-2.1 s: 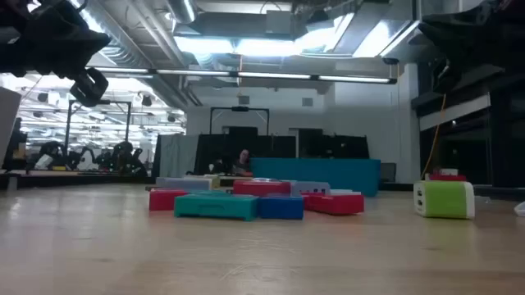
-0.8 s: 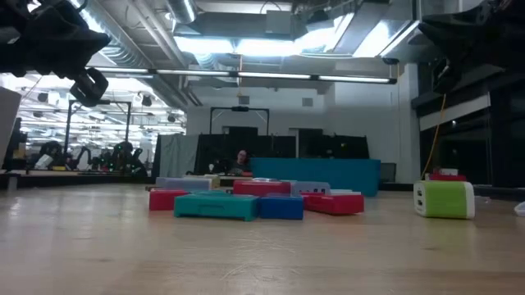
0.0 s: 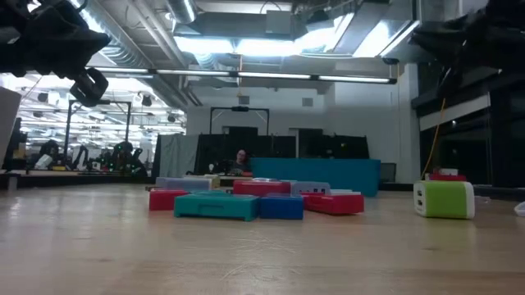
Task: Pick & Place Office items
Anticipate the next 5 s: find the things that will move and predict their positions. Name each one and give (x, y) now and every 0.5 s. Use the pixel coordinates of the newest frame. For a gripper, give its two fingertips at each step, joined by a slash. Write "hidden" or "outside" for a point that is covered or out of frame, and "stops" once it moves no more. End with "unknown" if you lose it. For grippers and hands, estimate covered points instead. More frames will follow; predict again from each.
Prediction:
robot's left gripper: (108, 42)/(108, 42) (111, 44)/(111, 44) (133, 19)/(133, 19) outside outside (134, 20)/(134, 19) (191, 2)/outside (224, 34)/(224, 40) (237, 70)/(241, 73) (233, 90)/(235, 95) (217, 113)/(217, 115)
robot's right gripper: (412, 33)/(410, 39) (411, 44)/(410, 50) (415, 48)/(414, 54) (412, 38)/(411, 44) (399, 41)/(398, 47) outside outside outside outside outside/(354, 3) outside/(351, 0)

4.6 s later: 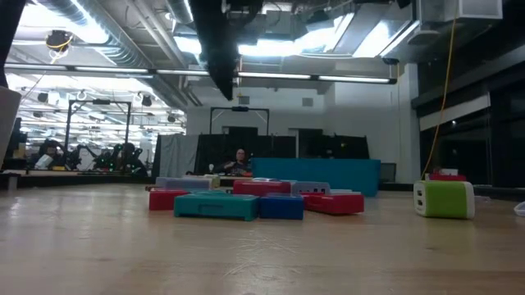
robot's left gripper: (227, 97)/(230, 101) (217, 118)/(214, 120) (215, 165)/(210, 169) (217, 172)/(212, 175) (216, 172)/(212, 176) (212, 172)/(209, 175) (212, 172)/(209, 175) (222, 165)/(222, 167) (215, 167)/(213, 170) (215, 170)/(213, 174) (211, 174)/(209, 177)
robot's right gripper: outside/(353, 3) outside/(351, 3) (347, 1)/(355, 13) (346, 2)/(354, 15) (347, 3)/(354, 16) (348, 6)/(355, 18) (347, 4)/(353, 17) (347, 5)/(353, 18) (347, 2)/(352, 16) (348, 4)/(353, 17) (349, 6)/(354, 19)

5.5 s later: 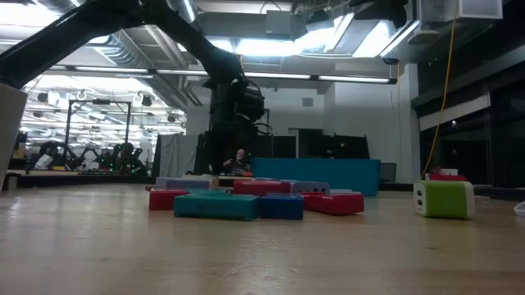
yellow and white USB charger: (210, 182) (213, 182) (215, 182) (229, 166) (247, 147) (275, 140) (300, 147) hidden hidden hidden hidden
robot's left gripper: (218, 174)/(219, 173) (228, 159)/(227, 159) (210, 179)/(206, 179) (214, 188)/(211, 189) (220, 183)/(221, 182) (298, 117)/(301, 112) (307, 154)/(317, 145) (256, 100)/(260, 96) (251, 95)/(267, 88) (256, 115)/(281, 110) (237, 139)/(268, 140)
robot's right gripper: (349, 7)/(354, 19) (349, 7)/(354, 19) (348, 2)/(352, 16) (348, 3)/(352, 16) (349, 4)/(353, 17) outside/(351, 11) outside/(351, 11) outside/(350, 8) outside/(349, 6) outside/(350, 9) (353, 1)/(353, 16)

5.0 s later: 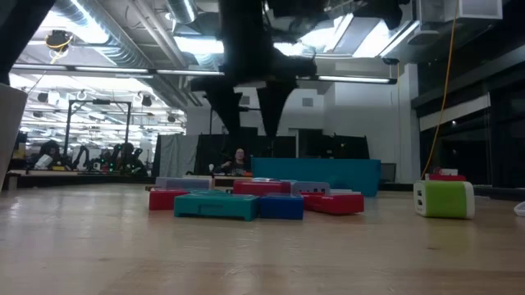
pink and white USB charger: (194, 183) (194, 183) (194, 183) (194, 183) (194, 183) (193, 183) hidden hidden hidden (149, 184) (145, 184)
lavender plastic case: (184, 184) (184, 184) (184, 184) (187, 185) (196, 185) (187, 185) (182, 184) stops
robot's left gripper: (237, 139)/(268, 140) (237, 150)/(264, 153) (215, 144)/(237, 152) (185, 169)/(186, 179) (201, 179)/(202, 186) (189, 171)/(190, 179) (188, 160)/(192, 168) (189, 179)/(198, 186) (170, 178)/(180, 190) (162, 175)/(180, 188) (160, 167)/(181, 180)

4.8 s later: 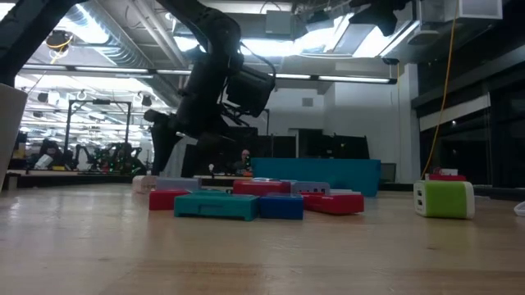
pink and white USB charger: (145, 184) (145, 184) (145, 184) (146, 184) (147, 184) (153, 183) (179, 174) (204, 166) (248, 158) (292, 154) hidden
robot's left gripper: (160, 171)/(181, 183) (145, 150)/(161, 164) (179, 134)/(166, 133) (150, 162)/(116, 160) (164, 174)/(132, 176) (169, 182)/(137, 183) (161, 199)/(140, 200) (200, 175)/(195, 173) (274, 118)/(281, 112) (296, 157)/(304, 151) (298, 125)/(311, 118)
robot's right gripper: (349, 7)/(349, 22) (349, 7)/(349, 22) (349, 7)/(349, 22) outside/(344, 14) outside/(343, 13) outside/(343, 13) outside/(343, 14) outside outside outside outside/(346, 3)

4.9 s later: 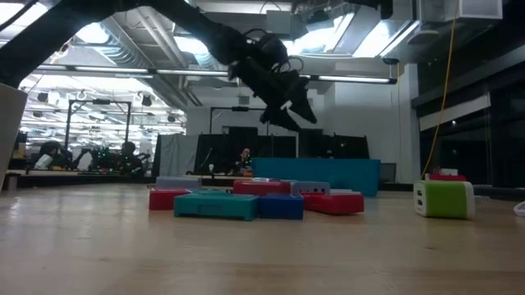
lavender plastic case: (178, 184) (178, 184) (178, 184) (178, 184) (178, 184) (178, 184) (178, 184) (179, 184) (182, 184) (200, 179) (215, 176)
robot's left gripper: (301, 131)/(315, 122) (248, 118)/(248, 112) (233, 121)/(237, 109) (212, 140)/(218, 138) (191, 161)/(189, 164) (174, 170)/(168, 174) (169, 178)/(162, 174) (190, 166)/(184, 164) (186, 180)/(175, 180) (172, 201)/(164, 202) (232, 172)/(242, 164)
robot's right gripper: outside/(344, 1) outside outside outside outside outside outside outside/(334, 8) outside/(333, 8) outside/(333, 8) outside

